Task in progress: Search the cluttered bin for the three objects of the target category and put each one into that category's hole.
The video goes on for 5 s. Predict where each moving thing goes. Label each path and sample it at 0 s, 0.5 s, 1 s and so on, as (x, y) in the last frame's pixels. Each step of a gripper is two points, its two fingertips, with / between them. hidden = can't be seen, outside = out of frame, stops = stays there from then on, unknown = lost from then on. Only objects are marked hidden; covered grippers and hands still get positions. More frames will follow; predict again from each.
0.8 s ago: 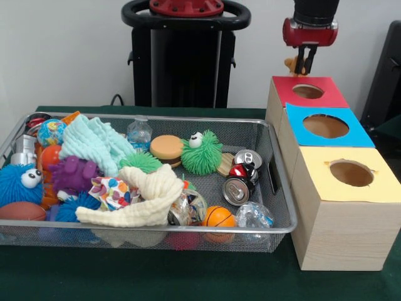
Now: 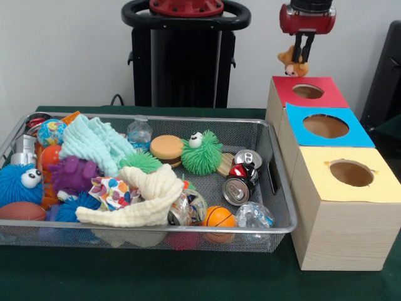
small brown plush bear: (294, 62) (290, 53) (288, 47) (292, 52) (303, 61) (317, 68) (311, 71) (294, 73) (292, 77) (296, 78) (303, 80)
gripper: (296, 61)/(296, 61) (292, 51)/(292, 51) (289, 45)/(289, 45) (293, 49)/(293, 49) (306, 59)/(306, 59) (319, 65)/(319, 65) (313, 68)/(313, 68) (296, 70)/(296, 70) (293, 74)/(293, 74) (299, 74)/(299, 74) (307, 75)/(307, 75)

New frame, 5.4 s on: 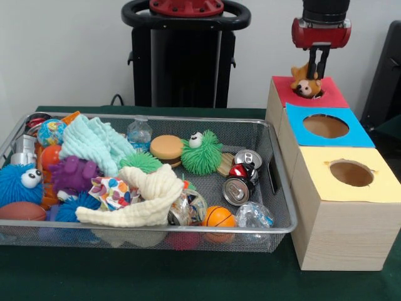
gripper: (311, 78)/(311, 78) (315, 82)/(315, 82) (325, 82)/(306, 83) (319, 78)/(299, 78) (320, 48)/(299, 49) (318, 37)/(296, 38) (288, 42)/(266, 42) (243, 60)/(221, 59) (207, 80)/(186, 78) (193, 97)/(174, 96) (194, 105)/(175, 105)

